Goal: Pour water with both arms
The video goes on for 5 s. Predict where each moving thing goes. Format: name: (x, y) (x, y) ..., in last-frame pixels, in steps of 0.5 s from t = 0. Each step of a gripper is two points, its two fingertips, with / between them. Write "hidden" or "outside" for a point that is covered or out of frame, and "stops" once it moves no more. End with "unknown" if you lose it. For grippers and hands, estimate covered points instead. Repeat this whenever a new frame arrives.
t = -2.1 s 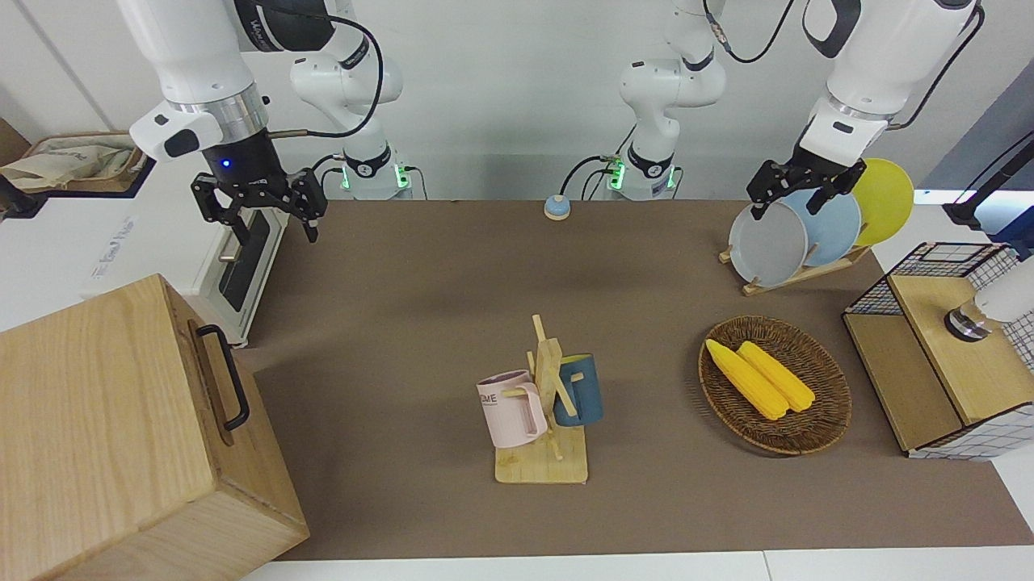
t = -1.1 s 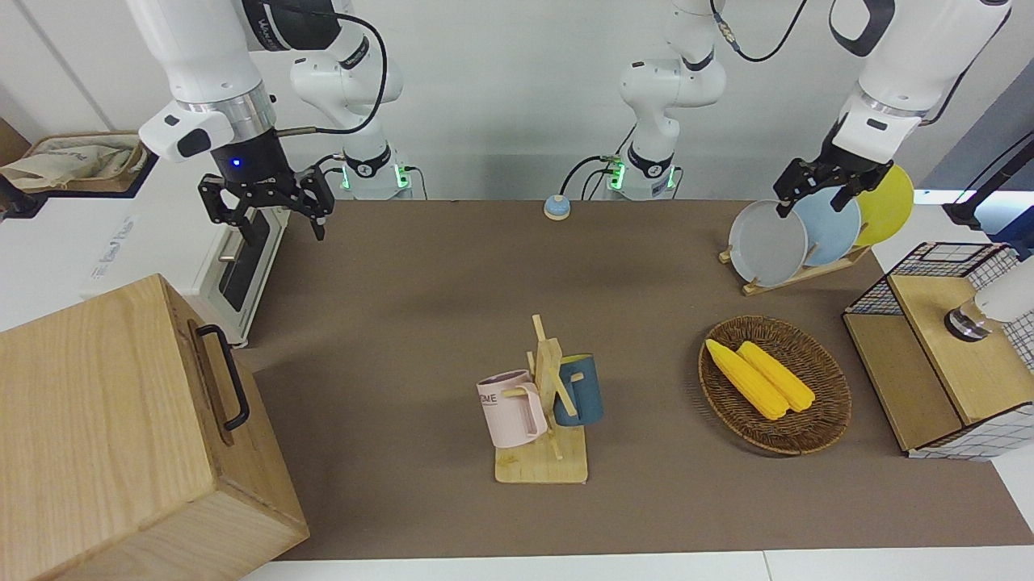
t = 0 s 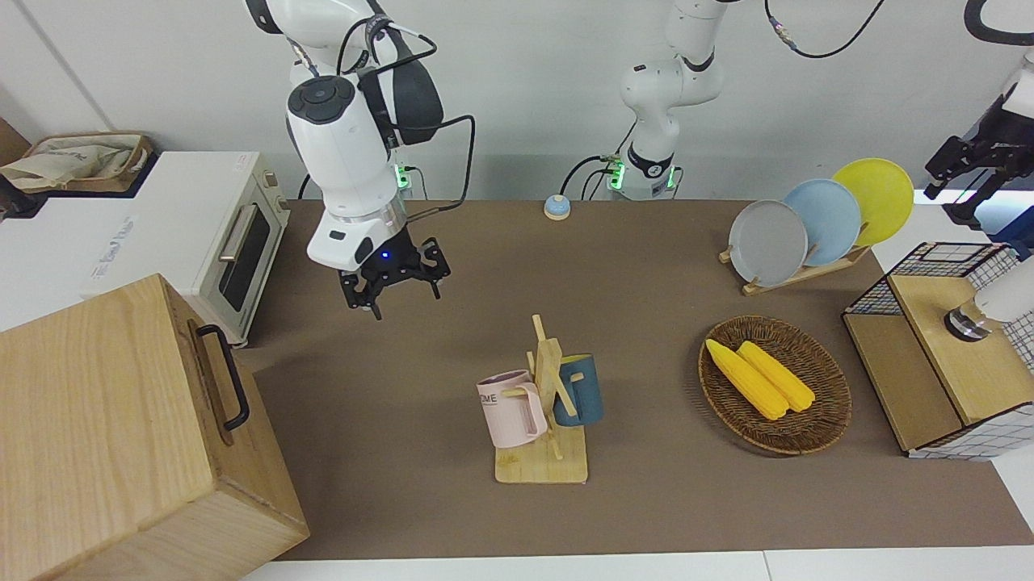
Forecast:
white and clear bottle: (997, 302) (997, 302) (997, 302) (997, 302) (998, 302) (1000, 302) (1002, 303) (1004, 303) (1007, 298) (1011, 292) (1012, 273)
left gripper: (380, 320)/(438, 299) (411, 341)/(466, 317) (433, 358)/(487, 332) (436, 385)/(487, 358) (452, 395)/(485, 375) (470, 397)/(480, 389) (473, 397)/(480, 391) (473, 397)/(480, 391) (473, 398)/(479, 391) (472, 399)/(478, 392) (463, 401)/(469, 394)
right gripper: (931, 197)/(987, 197) (963, 235)/(1018, 236) (974, 263)/(1027, 264) (979, 283)/(1030, 280) (983, 294)/(1024, 284) (979, 302)/(1010, 289) (978, 307)/(1007, 294) (985, 309)/(1010, 295) (993, 303)/(1018, 290) (1001, 296)/(1025, 284) (1008, 275)/(1030, 264)

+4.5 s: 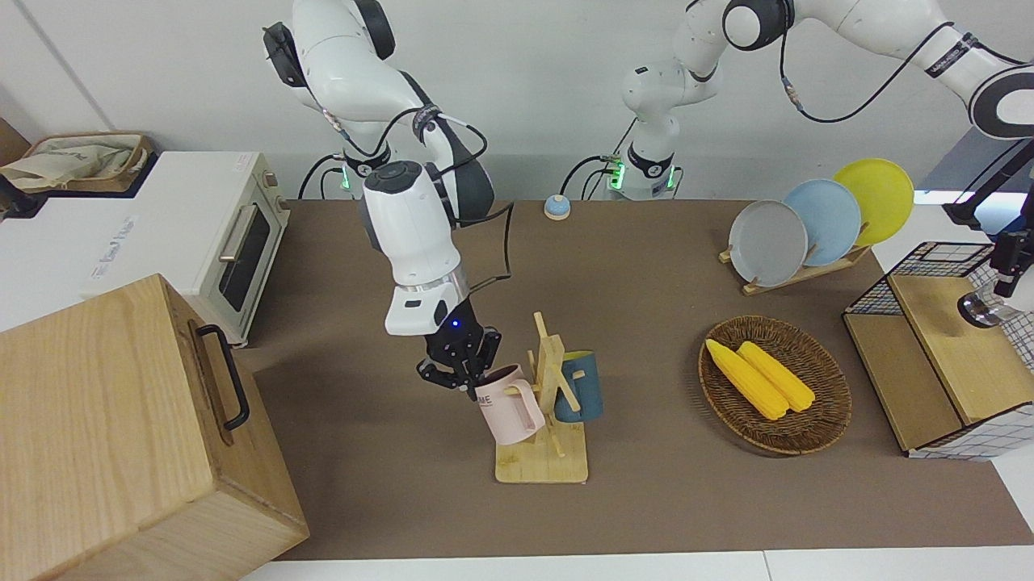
pink mug: (509, 405) (497, 405) (475, 402) (445, 407) (385, 415) (380, 373) (409, 331) (469, 304) (525, 300) (571, 307) (591, 311)
white and clear bottle: (1011, 292) (1012, 272) (1008, 244) (983, 215) (924, 200) (863, 194) (815, 190) (791, 192) (775, 195) (762, 197) (761, 198)
left gripper: (472, 399)/(478, 392) (461, 400)/(468, 394) (439, 395)/(446, 389) (408, 399)/(414, 392) (346, 403)/(354, 397) (345, 364)/(354, 359) (379, 322)/(388, 318) (445, 292)/(454, 292) (506, 286)/(513, 288) (554, 290)/(561, 294) (578, 290)/(585, 294)
right gripper: (1002, 295)/(1026, 284) (1008, 274)/(1030, 263) (1006, 247)/(1029, 237) (962, 227)/(991, 214) (892, 215)/(926, 205) (832, 207)/(867, 198) (788, 201)/(824, 194) (766, 203)/(802, 196) (750, 206)/(786, 200) (738, 208)/(772, 202) (737, 209)/(772, 203)

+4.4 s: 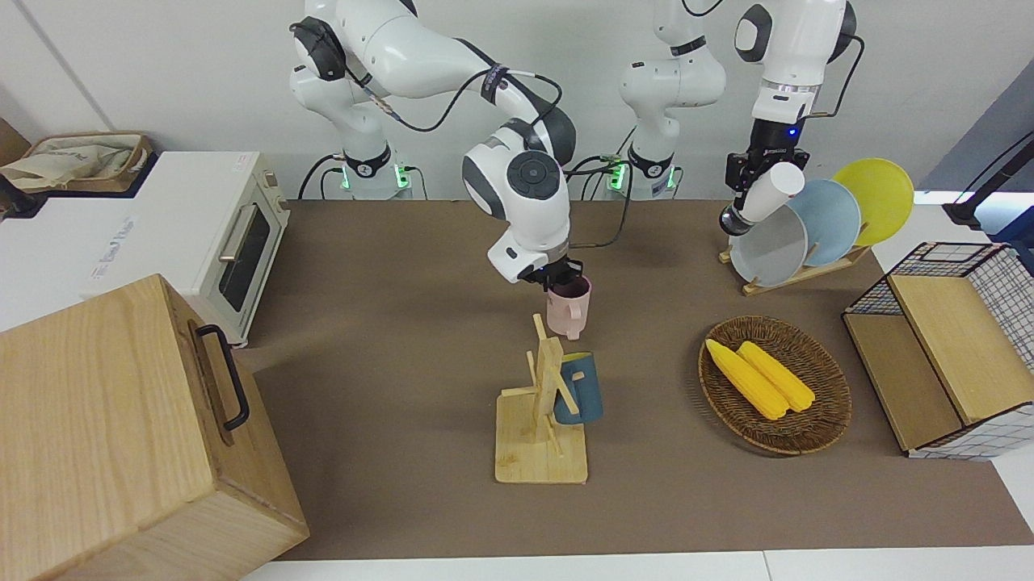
pink mug: (567, 307) (587, 310) (606, 314) (622, 316) stops
white and clear bottle: (763, 197) (761, 198) (760, 199) (756, 201) (737, 205) (714, 212) (687, 222) (665, 226) (650, 234) (638, 243) (635, 252)
left gripper: (549, 290)/(556, 294) (574, 290)/(580, 294) (598, 290)/(604, 295) (612, 289)/(623, 295) (585, 283)/(618, 291) (549, 277)/(598, 287) (476, 274)/(528, 286) (410, 280)/(464, 291) (356, 293)/(412, 301) (304, 303)/(363, 308) (263, 302)/(324, 306)
right gripper: (738, 208)/(772, 202) (737, 209)/(772, 203) (736, 209)/(771, 204) (731, 210)/(767, 206) (713, 213)/(749, 210) (691, 218)/(727, 217) (666, 225)/(701, 227) (644, 228)/(679, 233) (631, 235)/(666, 240) (619, 242)/(655, 247) (615, 250)/(653, 255)

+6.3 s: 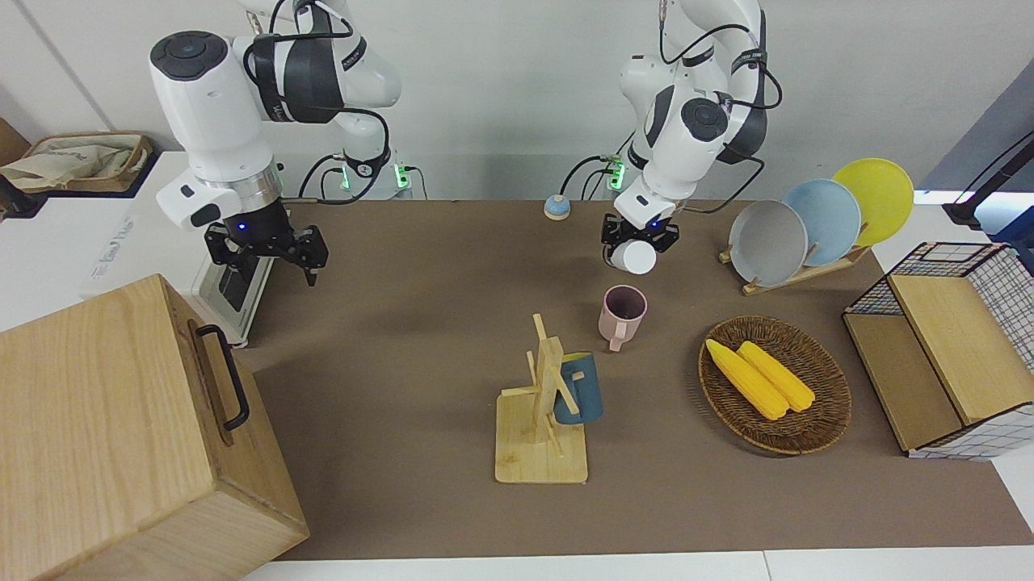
left gripper: (247, 284)/(312, 286) (245, 277)/(312, 280) (241, 266)/(307, 269) (229, 243)/(299, 244) (223, 228)/(292, 229) (216, 206)/(287, 209) (210, 197)/(279, 200) (220, 200)/(291, 200) stops

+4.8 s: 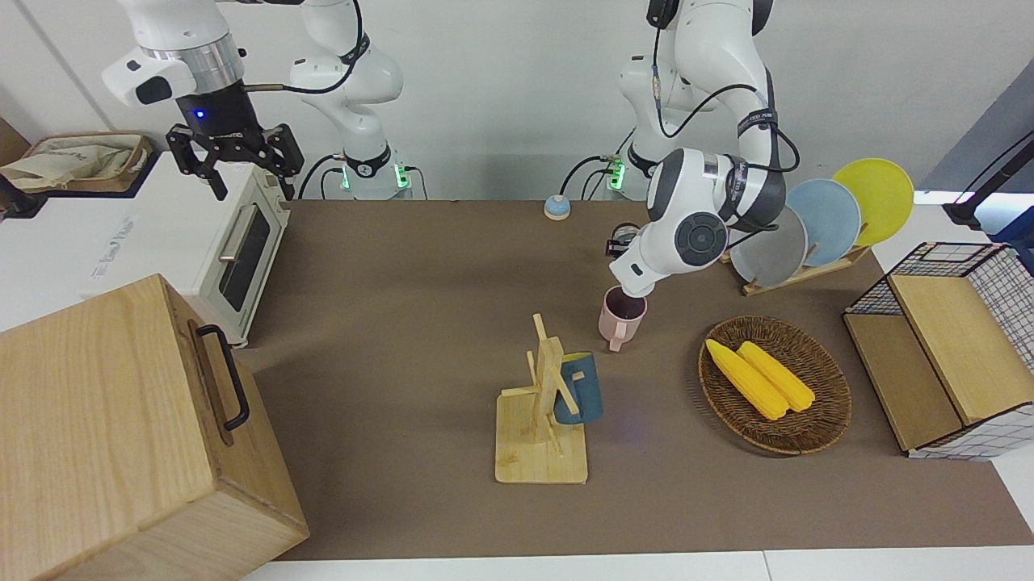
white and clear bottle: (632, 266) (632, 262) (632, 260) (632, 259) (632, 258) (634, 257) (635, 258) (635, 260) (634, 261) (645, 263) (660, 264)
right gripper: (614, 257)/(643, 270) (614, 253)/(643, 267) (614, 250)/(643, 265) (614, 250)/(643, 264) (614, 248)/(643, 263) (616, 247)/(645, 262) (617, 248)/(647, 263) (617, 252)/(648, 265) (615, 256)/(649, 265) (625, 260)/(659, 265) (639, 264)/(672, 265)

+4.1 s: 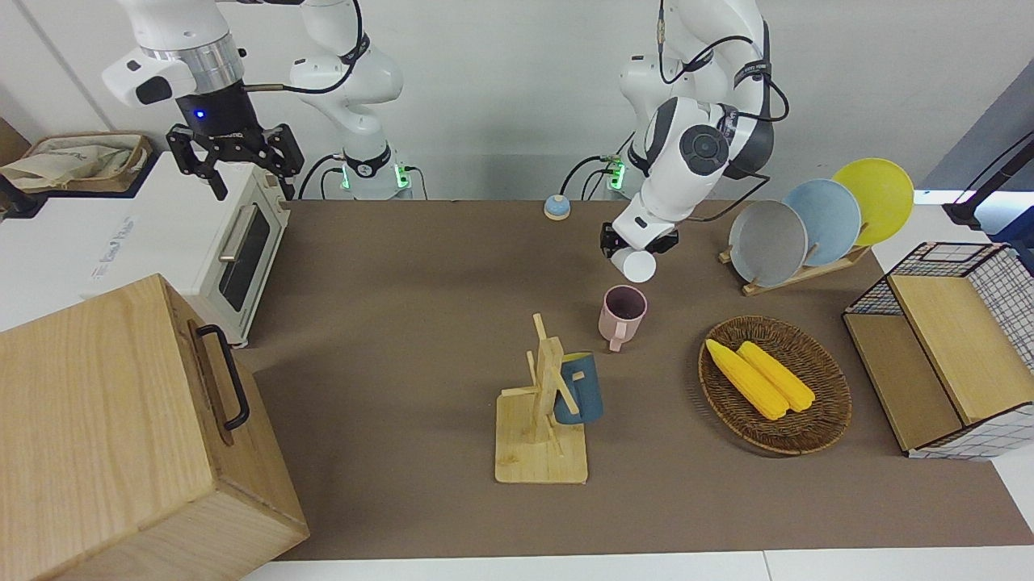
white and clear bottle: (633, 261) (649, 263) (668, 265) (709, 266) (758, 264) (821, 253) (878, 243) (946, 241) (985, 250) (995, 262) (1006, 279)
right gripper: (614, 257)/(649, 265) (629, 261)/(662, 265) (647, 265)/(679, 265) (686, 271)/(717, 267) (733, 273)/(763, 266) (793, 266)/(826, 257) (848, 260)/(882, 248) (915, 258)/(948, 245) (960, 262)/(991, 249) (979, 272)/(1007, 259) (991, 287)/(1019, 274)

